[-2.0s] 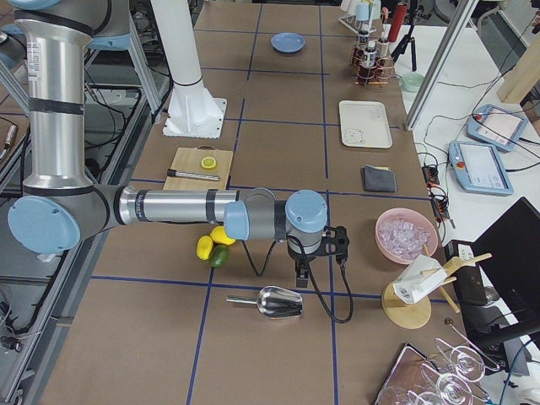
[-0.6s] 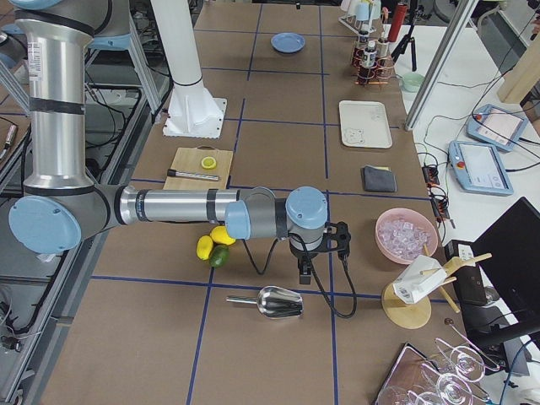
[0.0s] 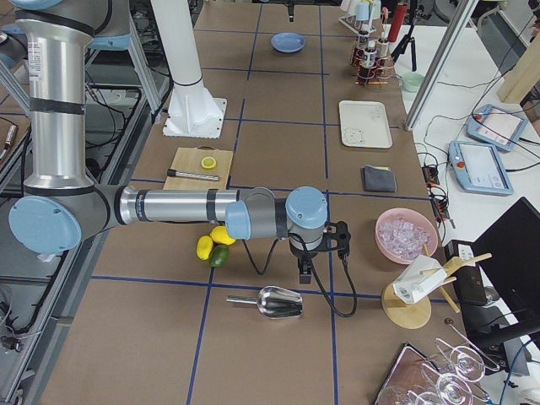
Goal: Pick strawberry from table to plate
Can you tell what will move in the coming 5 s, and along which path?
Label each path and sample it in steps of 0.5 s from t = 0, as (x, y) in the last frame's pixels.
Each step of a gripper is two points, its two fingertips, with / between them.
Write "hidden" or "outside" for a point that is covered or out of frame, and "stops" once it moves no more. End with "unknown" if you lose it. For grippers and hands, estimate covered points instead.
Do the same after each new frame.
blue plate: (288, 42) (288, 42) (288, 42) (288, 42) (288, 42) (290, 39) (294, 34) (306, 36) (310, 57) (300, 95) (294, 109)
robot's left gripper: (291, 18)/(290, 24) (289, 25)/(289, 31) (287, 31)/(286, 37) (287, 33)/(285, 38) (286, 35)/(285, 39) (286, 37)/(286, 37) (290, 30)/(290, 30) (303, 21)/(303, 22) (306, 50)/(307, 51) (290, 88)/(291, 88) (277, 106)/(277, 106)
robot's right gripper: (304, 246)/(305, 276) (304, 246)/(304, 276) (304, 246)/(304, 276) (304, 246)/(304, 276) (304, 246)/(304, 276) (304, 246)/(304, 276) (304, 246)/(304, 275) (308, 240)/(310, 269) (313, 231)/(317, 260) (317, 208)/(318, 235) (312, 187)/(311, 212)

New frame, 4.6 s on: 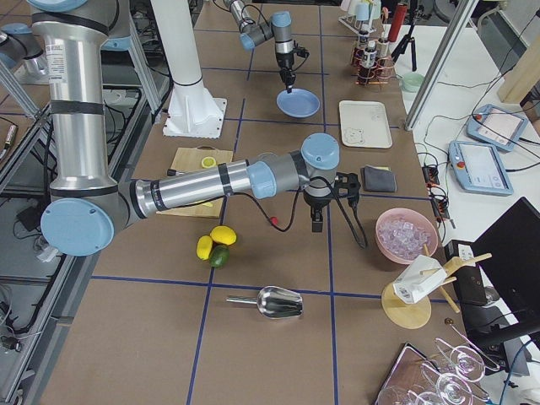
blue plate: (298, 103) (293, 110) (288, 117) (285, 121) stops
robot's left gripper: (287, 93)/(288, 93) (276, 107)/(276, 107) (275, 100)/(280, 104) (289, 79)/(295, 84) (301, 64)/(307, 69) (301, 63)/(308, 68) (302, 63)/(308, 68) (301, 63)/(308, 68) (304, 60)/(310, 64) (310, 50)/(314, 56) (317, 32)/(317, 40)
robot's right gripper: (316, 202)/(316, 229) (310, 185)/(309, 210) (303, 184)/(301, 207) (289, 195)/(289, 217) (281, 204)/(281, 225) (275, 209)/(275, 229) (273, 214)/(273, 230) (274, 219)/(274, 226) (285, 196)/(285, 203) (304, 140)/(304, 146) (296, 116)/(296, 121)

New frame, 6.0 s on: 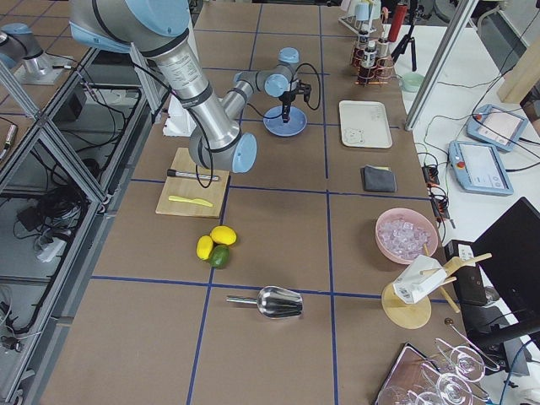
robot's left gripper: outside/(328, 8) outside/(328, 7) outside/(328, 8) outside/(328, 8) outside/(321, 8) outside/(315, 1) outside/(309, 1) outside/(307, 1) outside/(302, 3) stops
robot's right gripper: (286, 118)/(285, 123) (287, 118)/(287, 122) (289, 113)/(287, 123) (293, 99)/(291, 113) (296, 106)/(298, 120) (304, 139)/(310, 157) (296, 200)/(304, 225) (288, 227)/(295, 256) (296, 249)/(304, 278) (294, 262)/(299, 292) (297, 261)/(301, 291)

